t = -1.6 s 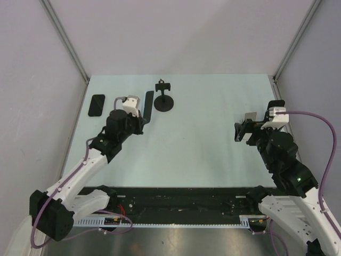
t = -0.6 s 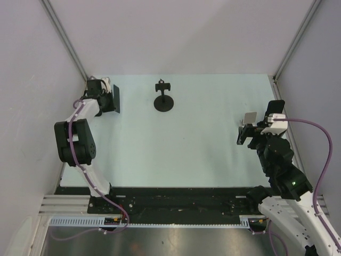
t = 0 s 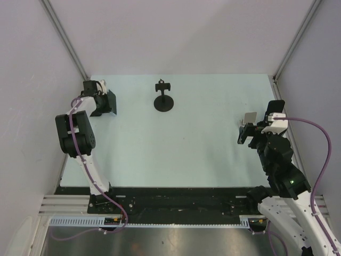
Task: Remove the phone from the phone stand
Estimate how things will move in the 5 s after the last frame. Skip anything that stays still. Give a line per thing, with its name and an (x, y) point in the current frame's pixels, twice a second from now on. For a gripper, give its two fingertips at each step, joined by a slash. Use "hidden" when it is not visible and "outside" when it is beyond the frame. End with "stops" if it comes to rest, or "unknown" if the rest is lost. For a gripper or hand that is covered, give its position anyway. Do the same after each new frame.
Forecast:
robot's left gripper: (110, 111)/(113, 111) (111, 111)/(113, 110) (114, 110)/(115, 110) (111, 113)/(116, 112) (104, 115)/(116, 112) (106, 114)/(122, 112) (105, 115)/(121, 115) (102, 115)/(117, 114) (100, 114)/(115, 113) (104, 115)/(119, 111) (107, 122)/(121, 116)

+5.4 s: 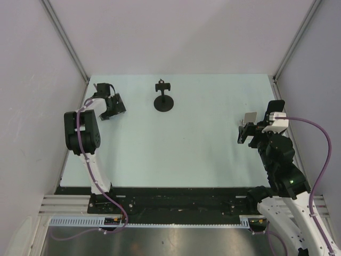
white folding phone stand: (249, 126) (249, 126) hidden (249, 126) (249, 126) (248, 126) (241, 124) (208, 112) (188, 97) (184, 101) (184, 103)
robot's left gripper: (109, 118)/(123, 112) (110, 117)/(124, 111) (108, 112)/(124, 105) (109, 103)/(128, 100) (114, 117)/(135, 119) stops
robot's right gripper: (240, 126)/(262, 128) (240, 126)/(262, 128) (233, 125)/(254, 125) (235, 118)/(254, 122) (242, 112)/(261, 114) (241, 114)/(258, 116) (238, 114)/(250, 115) (204, 101)/(216, 101) (186, 82)/(197, 84) (184, 88)/(193, 89) (183, 89)/(193, 91)

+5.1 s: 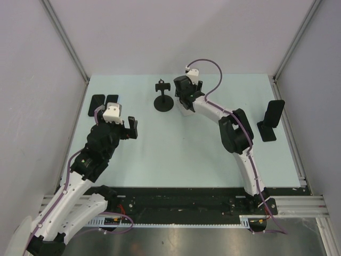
white folding phone stand: (185, 103) (185, 103) (185, 103) (184, 103) (182, 100) (181, 99) stops
robot's right gripper: (183, 90)/(196, 92) (186, 91)/(201, 93) (193, 110)/(195, 111) (186, 116)/(188, 117) (180, 112)/(182, 113) (176, 109)/(178, 110) (178, 109)/(184, 111) (235, 96)/(248, 100) (274, 103)/(291, 113) (270, 99)/(288, 106) (267, 101)/(284, 106)

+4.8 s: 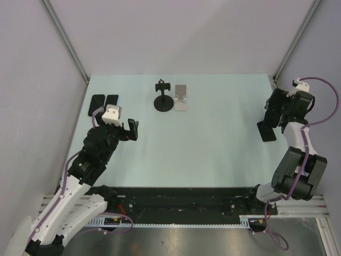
black phone: (274, 114) (273, 114) (272, 114) (264, 114) (246, 118) (219, 130) (204, 137) (199, 140) (199, 143) (189, 136) (155, 125)
robot's left gripper: (117, 117)/(137, 121) (118, 118)/(139, 122) (120, 118)/(140, 123) (124, 118)/(144, 124) (142, 120)/(158, 129) (178, 135)/(190, 146) (183, 138)/(196, 148) (187, 143)/(194, 148) (193, 150)/(193, 150) (183, 147)/(184, 148) (152, 133)/(152, 133)
robot's right gripper: (268, 101)/(286, 106) (265, 103)/(283, 107) (266, 105)/(282, 109) (260, 104)/(276, 108) (247, 107)/(262, 112) (216, 117)/(229, 122) (200, 127)/(211, 132) (200, 127)/(210, 132) (200, 130)/(209, 135) (216, 124)/(228, 130) (243, 124)/(262, 128)

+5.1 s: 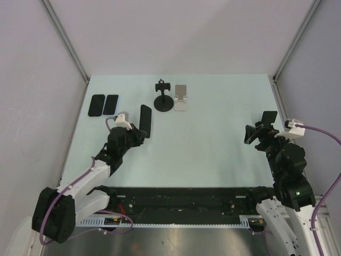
black phone: (145, 122) (132, 107) (128, 102) (127, 103) (125, 104) (125, 104) (125, 104) (125, 105) (124, 106) stops
robot's left gripper: (144, 132)/(145, 132) (131, 113)/(132, 112) (127, 110)/(128, 110) (123, 111)/(126, 109) (119, 114)/(125, 110) (116, 105)/(130, 99) (133, 108)/(147, 105) (135, 111)/(149, 107) (133, 112)/(147, 108) (128, 114)/(142, 109) (123, 108)/(137, 102)

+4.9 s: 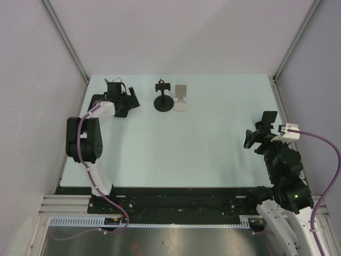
black folding phone stand: (266, 127) (266, 127) hidden (266, 127) (266, 127) (266, 127) (262, 125) (251, 118) (210, 104) (193, 96) (193, 98)
robot's left gripper: (124, 110)/(139, 104) (104, 91)/(122, 85) (92, 113)/(114, 111) (102, 121)/(123, 122) (101, 123)/(123, 125) (102, 123)/(123, 125) (102, 122)/(124, 125) (103, 123)/(124, 125) (104, 122)/(125, 125) stops
robot's right gripper: (248, 130)/(269, 133) (244, 129)/(265, 132) (243, 118)/(263, 123) (263, 114)/(282, 121) (266, 109)/(285, 111) (261, 113)/(279, 114) (261, 119)/(275, 120) (248, 111)/(261, 111) (205, 95)/(217, 96) (188, 87)/(200, 88) (190, 90)/(202, 92)

